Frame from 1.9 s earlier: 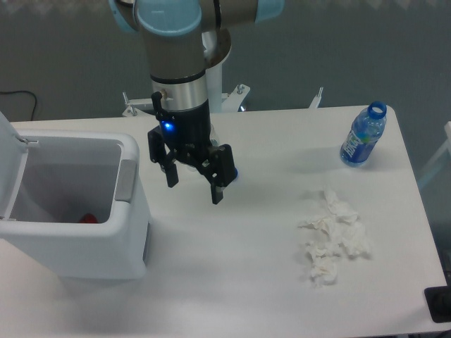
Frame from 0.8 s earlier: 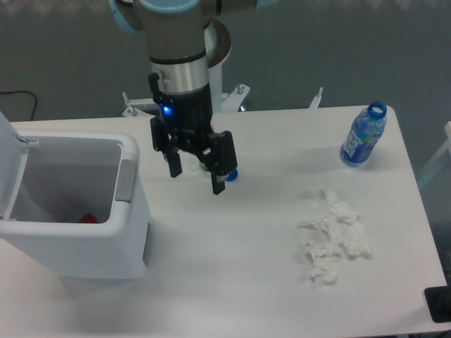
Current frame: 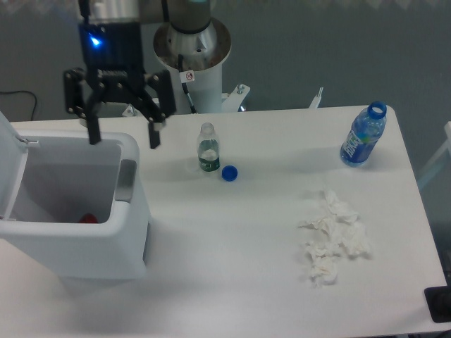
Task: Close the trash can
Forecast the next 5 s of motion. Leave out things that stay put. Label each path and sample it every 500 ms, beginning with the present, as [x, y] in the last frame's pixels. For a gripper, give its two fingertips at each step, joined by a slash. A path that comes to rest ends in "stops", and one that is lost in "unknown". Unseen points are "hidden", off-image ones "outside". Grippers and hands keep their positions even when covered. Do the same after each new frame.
white trash can lid: [7, 163] [7, 163] [7, 163] [7, 163] [7, 163] [7, 163] [7, 163] [7, 161] [9, 148] [20, 158] [30, 169]
gripper: [154, 147]/[97, 144] [108, 121]/[41, 116] [33, 100]/outside outside outside outside outside outside outside [14, 152]/outside [46, 160]/outside

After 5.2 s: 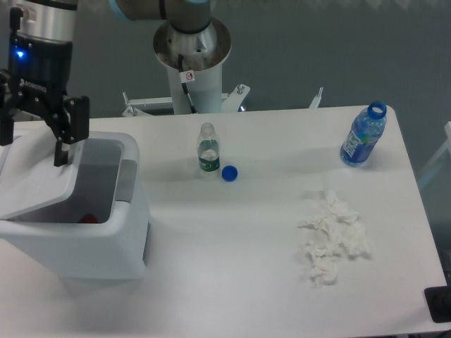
white trash can lid: [35, 173] [42, 175] [43, 175] [48, 176] [52, 176] [55, 177] stops
gripper: [57, 165]/[3, 145] [81, 173]/[29, 156] [110, 179]/[57, 164] [131, 179]/[77, 166] [140, 183]/[87, 171] [145, 189]/[92, 178] [149, 198]/[97, 187] [157, 199]/[105, 188] [157, 200]/[106, 188] [158, 201]/[108, 189] [160, 194]/[107, 183]

